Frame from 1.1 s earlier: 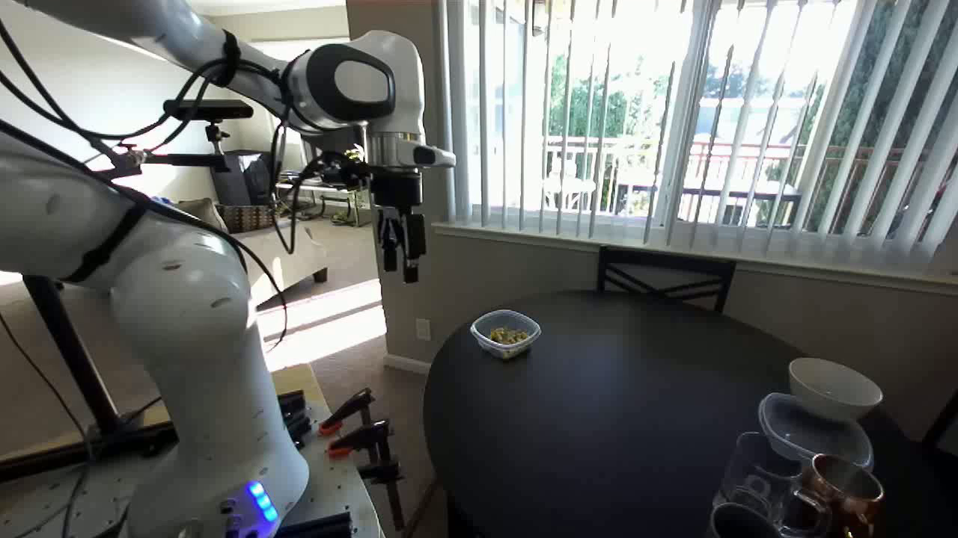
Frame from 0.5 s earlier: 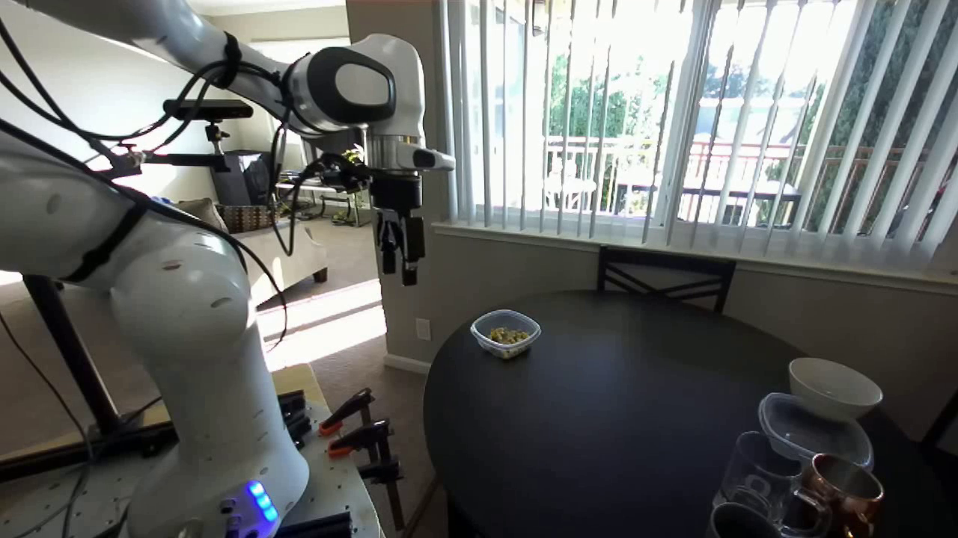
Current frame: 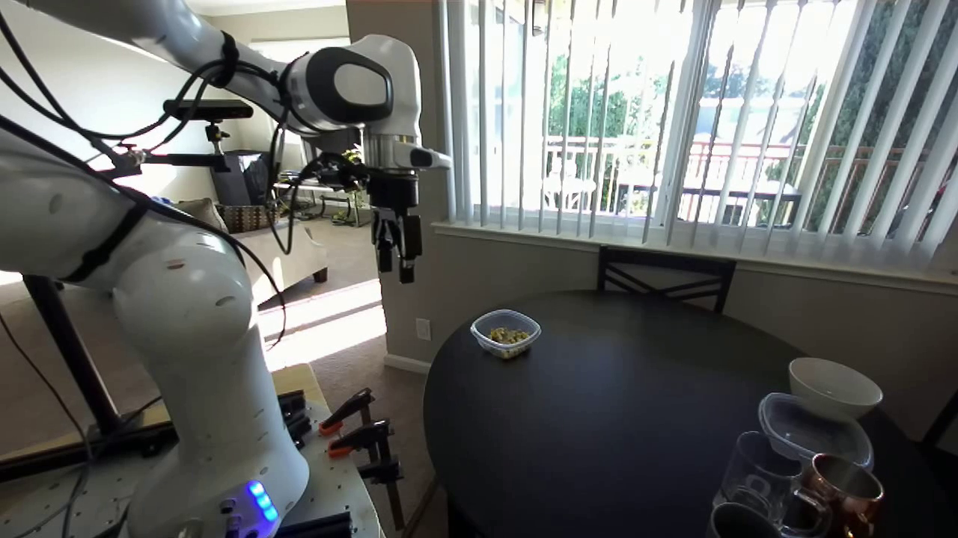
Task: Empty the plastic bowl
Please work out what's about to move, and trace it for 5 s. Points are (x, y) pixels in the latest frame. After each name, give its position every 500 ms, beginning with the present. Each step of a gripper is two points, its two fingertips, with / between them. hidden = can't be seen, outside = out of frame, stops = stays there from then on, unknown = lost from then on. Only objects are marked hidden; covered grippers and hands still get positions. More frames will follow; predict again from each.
gripper: (406, 283)/(388, 273) (420, 303)/(395, 299) (418, 312)/(390, 311) (420, 311)/(392, 311) (420, 311)/(392, 311) (431, 302)/(402, 304) (507, 201)/(473, 219) (522, 210)/(488, 219) (542, 264)/(508, 266) (543, 285)/(509, 283) (543, 296)/(511, 294)

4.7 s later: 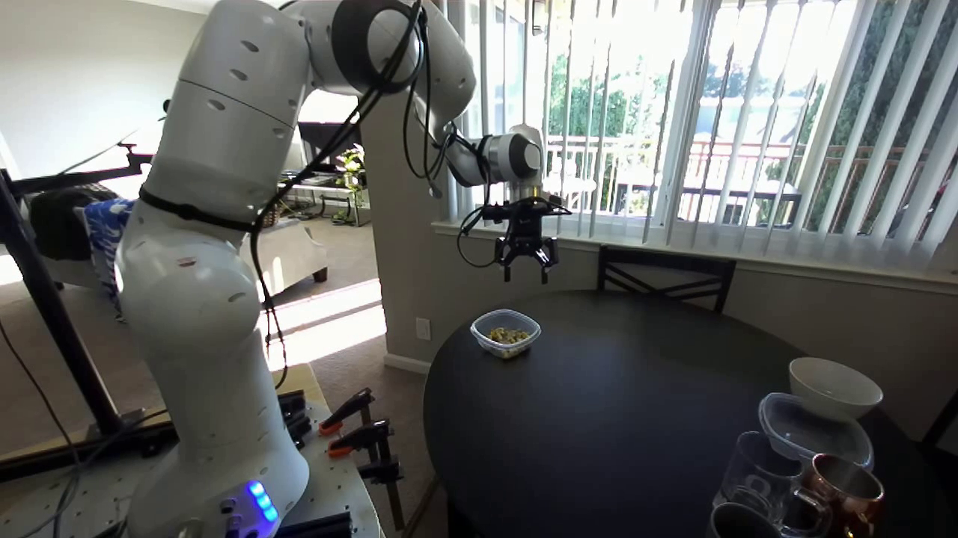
clear plastic bowl: (506, 333) (506, 333) (506, 333) (506, 333) (506, 333) (507, 333) (519, 335) (546, 342) (552, 345) stops
yellow wrapped candies: (507, 341) (507, 341) (507, 341) (507, 341) (507, 341) (509, 340) (522, 341) (550, 348) (555, 361) (555, 364) (548, 389)
gripper: (543, 284)/(509, 283) (542, 307)/(511, 303) (545, 326)/(517, 316) (545, 343)/(519, 330) (537, 345)/(522, 337) (534, 344)/(531, 342) (546, 339)/(544, 338) (572, 334)/(570, 334) (573, 332)/(572, 332) (568, 314)/(568, 316) (569, 310)/(569, 313)

